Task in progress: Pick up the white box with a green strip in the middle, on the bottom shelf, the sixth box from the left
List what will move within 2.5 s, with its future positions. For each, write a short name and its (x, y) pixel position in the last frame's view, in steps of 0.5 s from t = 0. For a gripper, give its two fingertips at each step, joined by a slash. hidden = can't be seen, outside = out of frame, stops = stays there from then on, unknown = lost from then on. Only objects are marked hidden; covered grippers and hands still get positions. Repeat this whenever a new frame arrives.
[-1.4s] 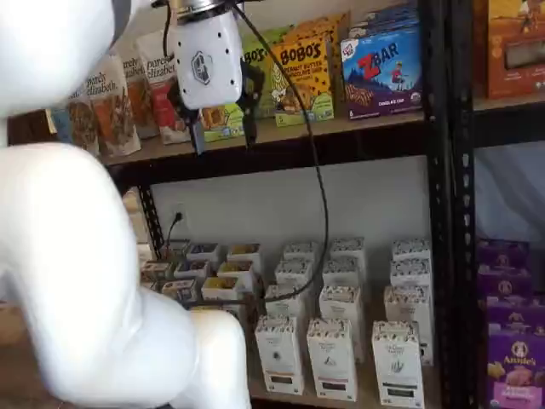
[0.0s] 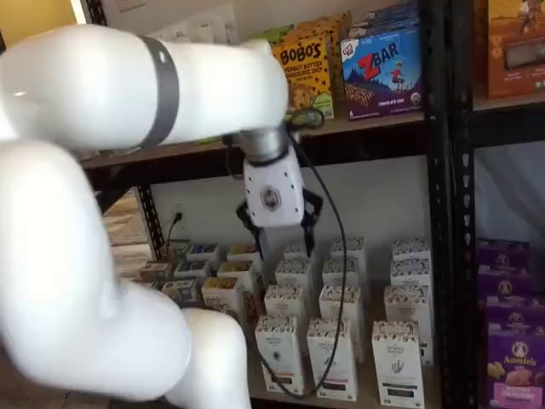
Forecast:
gripper: (267, 251)/(309, 249) (293, 303)/(333, 300) (309, 331)/(348, 332) (319, 345)/(356, 347) (329, 345)/(365, 345) (345, 345)/(380, 344)

